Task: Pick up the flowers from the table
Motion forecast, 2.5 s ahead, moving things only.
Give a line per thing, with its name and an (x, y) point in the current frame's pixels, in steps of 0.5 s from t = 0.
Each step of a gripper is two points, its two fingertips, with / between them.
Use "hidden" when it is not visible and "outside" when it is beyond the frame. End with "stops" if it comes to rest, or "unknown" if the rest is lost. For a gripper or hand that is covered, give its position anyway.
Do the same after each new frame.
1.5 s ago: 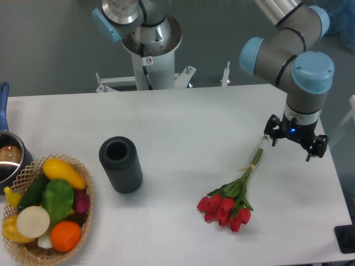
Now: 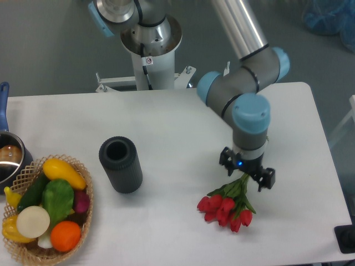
red tulip bouquet: (234, 192) (233, 191) (233, 191) (240, 188) (262, 174) (270, 168)
gripper: (261, 186)/(233, 172) (244, 199)/(218, 184) (232, 194)/(223, 189) (240, 188)/(240, 187) (267, 173)/(266, 173) (274, 164)/(273, 164)

